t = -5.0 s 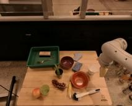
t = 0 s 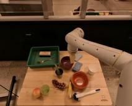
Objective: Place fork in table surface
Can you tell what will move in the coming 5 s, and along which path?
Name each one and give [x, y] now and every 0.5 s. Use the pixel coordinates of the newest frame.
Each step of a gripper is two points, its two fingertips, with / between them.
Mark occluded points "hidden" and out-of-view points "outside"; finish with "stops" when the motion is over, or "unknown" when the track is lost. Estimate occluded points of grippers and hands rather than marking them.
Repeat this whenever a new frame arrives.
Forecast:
robot's right gripper: [72, 62]/[69, 50] [71, 62]/[69, 50] [70, 62]/[68, 50] [68, 62]/[67, 50] [67, 62]/[66, 51] [65, 63]/[65, 52] [63, 63]/[63, 52] [60, 63]/[61, 51] [58, 63]/[58, 51] [55, 62]/[57, 51] [53, 62]/[54, 51]

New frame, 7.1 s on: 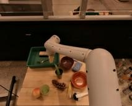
robot's right gripper: [51, 62]/[48, 51] [51, 62]/[45, 51] [50, 62]/[43, 53] [49, 62]/[41, 54] [48, 63]/[40, 56] [48, 64]/[41, 57] [49, 65]/[42, 57] [49, 65]/[43, 59] [47, 63]/[46, 61] [47, 62]/[47, 62] [48, 62]/[47, 61]

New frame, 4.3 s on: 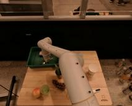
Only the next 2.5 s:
metal fork: [47, 61] [47, 60] [47, 59] [48, 57] [47, 56] [46, 55]
robot's right gripper: [47, 62]/[46, 62] [48, 62]/[48, 62] [48, 61]/[47, 60] [48, 58]/[47, 58] [47, 57]/[47, 56] [45, 55]/[45, 55]

